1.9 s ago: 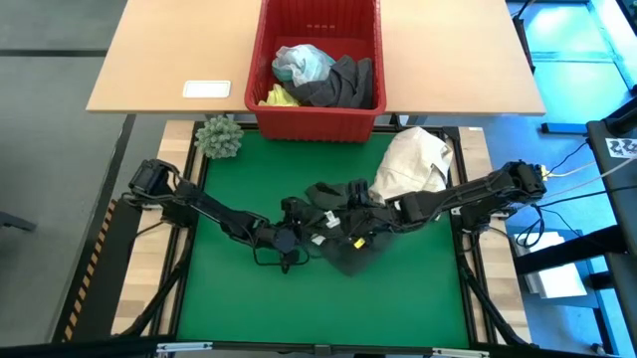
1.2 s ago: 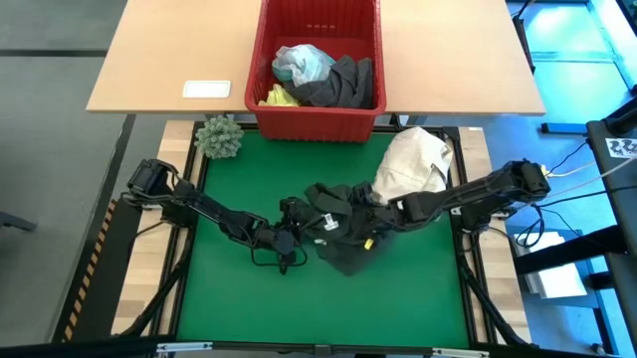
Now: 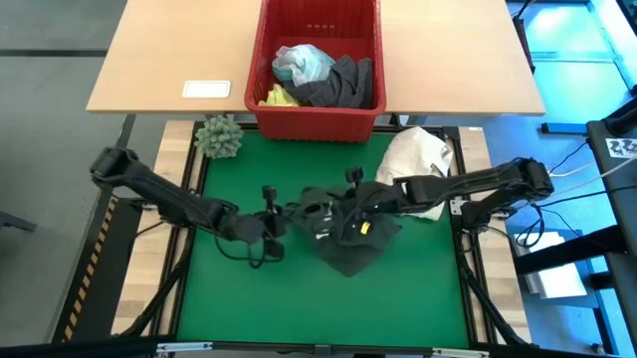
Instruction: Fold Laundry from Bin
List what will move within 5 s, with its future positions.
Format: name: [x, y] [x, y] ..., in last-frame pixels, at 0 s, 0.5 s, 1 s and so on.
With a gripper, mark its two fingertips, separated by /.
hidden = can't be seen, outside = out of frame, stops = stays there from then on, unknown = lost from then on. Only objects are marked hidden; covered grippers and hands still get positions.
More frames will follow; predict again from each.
dark green button-up shirt: [344, 227] [323, 203] [310, 165] [314, 151] [314, 137] [312, 160] [308, 211] [310, 234] [307, 248] stops
robot's left gripper: [301, 214]/[301, 214] [278, 175]/[278, 175] [264, 127]/[264, 128] [263, 104]/[264, 104] [254, 76]/[255, 76] [270, 130]/[270, 131] [273, 216]/[273, 217] [266, 279]/[265, 280] [273, 277]/[268, 287] [282, 237]/[281, 243] [273, 235]/[273, 235]
robot's right gripper: [334, 199]/[334, 198] [343, 171]/[343, 170] [355, 133]/[355, 132] [366, 100]/[366, 99] [375, 84]/[375, 84] [363, 135]/[363, 134] [354, 214]/[354, 214] [369, 274]/[367, 271] [358, 261]/[356, 252] [345, 241]/[345, 237] [359, 236]/[359, 235]

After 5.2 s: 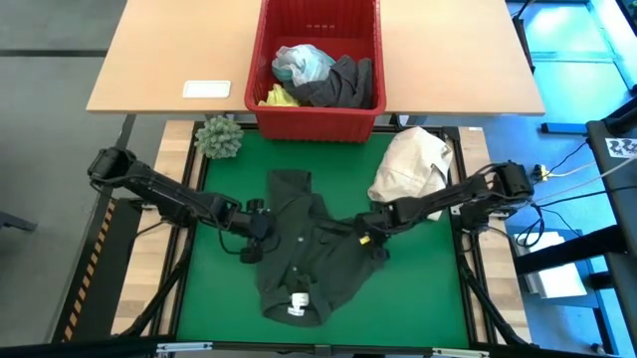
dark green button-up shirt: [312, 251] [319, 253] [327, 254] [329, 256] [322, 257] [317, 259] [317, 259] [317, 259] [316, 254] [315, 247] [315, 246]
robot's left gripper: [271, 237]/[271, 237] [278, 239]/[278, 239] [291, 236]/[291, 236] [263, 255]/[263, 255] [220, 265]/[220, 265] [225, 273]/[225, 273] [243, 254]/[243, 254] [302, 203]/[302, 203] [303, 194]/[303, 194] [289, 170]/[289, 170] [286, 169]/[286, 169]
robot's right gripper: [374, 240]/[374, 240] [388, 255]/[388, 255] [383, 251]/[383, 251] [385, 250]/[385, 250] [394, 254]/[394, 254] [398, 266]/[398, 266] [380, 254]/[380, 254] [347, 213]/[347, 213] [346, 208]/[346, 208] [361, 197]/[361, 197] [362, 199]/[362, 199]

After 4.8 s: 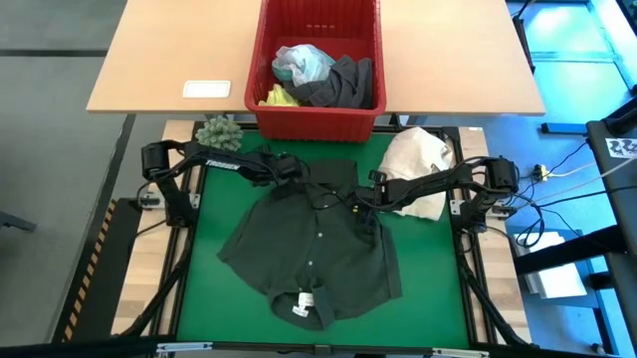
robot's left gripper: [277, 169]/[277, 169] [306, 185]/[306, 186] [309, 175]/[310, 185] [306, 170]/[307, 180] [298, 158]/[298, 159] [272, 158]/[272, 158] [277, 157]/[279, 161] [290, 205]/[290, 212] [295, 250]/[293, 257] [291, 260]/[289, 266] [284, 277]/[282, 284]

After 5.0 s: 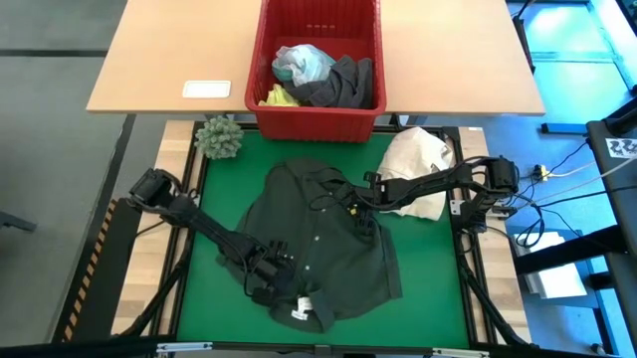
dark green button-up shirt: [310, 247] [304, 256] [296, 264] [293, 267] stops
robot's left gripper: [284, 277]/[282, 284] [273, 292]/[271, 299] [257, 309]/[255, 315] [250, 315]/[249, 317] [253, 303]/[252, 305] [280, 233]/[280, 236] [291, 205]/[290, 214] [290, 203]/[290, 212] [289, 193]/[289, 201] [286, 182]/[286, 182] [294, 204]/[294, 205]
robot's right gripper: [358, 201]/[358, 201] [356, 201]/[356, 200] [356, 196]/[356, 196] [366, 189]/[366, 188] [363, 193]/[363, 192] [331, 243]/[331, 243] [329, 265]/[329, 264] stops

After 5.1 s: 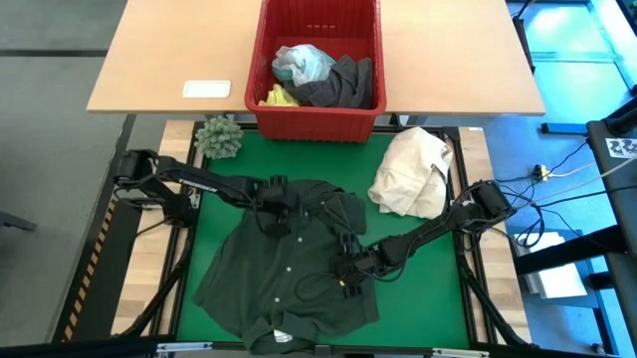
robot's left gripper: [293, 209]/[293, 211] [286, 199]/[286, 209] [290, 194]/[290, 195] [279, 165]/[279, 166] [265, 160]/[266, 160] [261, 156]/[265, 163] [277, 184]/[280, 193] [286, 241]/[287, 251] [290, 265]/[289, 274] [295, 280]/[293, 289] [288, 290]/[287, 299]
robot's right gripper: [330, 267]/[330, 266] [330, 268]/[330, 267] [330, 269]/[330, 269] [331, 271]/[331, 271] [331, 272]/[331, 272] [331, 273]/[331, 272] [336, 279]/[336, 279] [330, 268]/[330, 267] [326, 232]/[326, 232] [338, 206]/[338, 205] [355, 211]/[355, 210]

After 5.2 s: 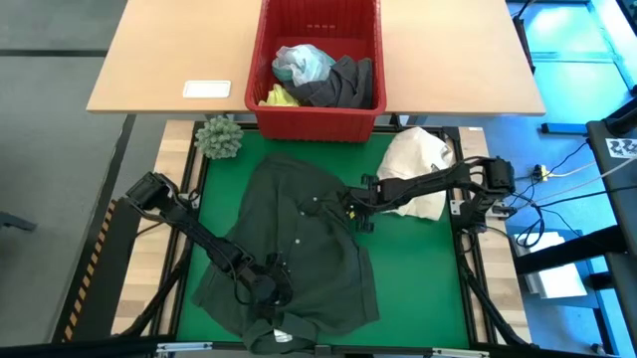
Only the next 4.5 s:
robot's right gripper: [360, 202]/[360, 202] [365, 182]/[366, 181] [350, 184]/[350, 183] [331, 203]/[331, 202] [327, 205]/[328, 205] [325, 213]/[326, 202] [322, 216]/[323, 204] [319, 215]/[321, 204] [318, 216]/[320, 205] [319, 207]/[322, 196]

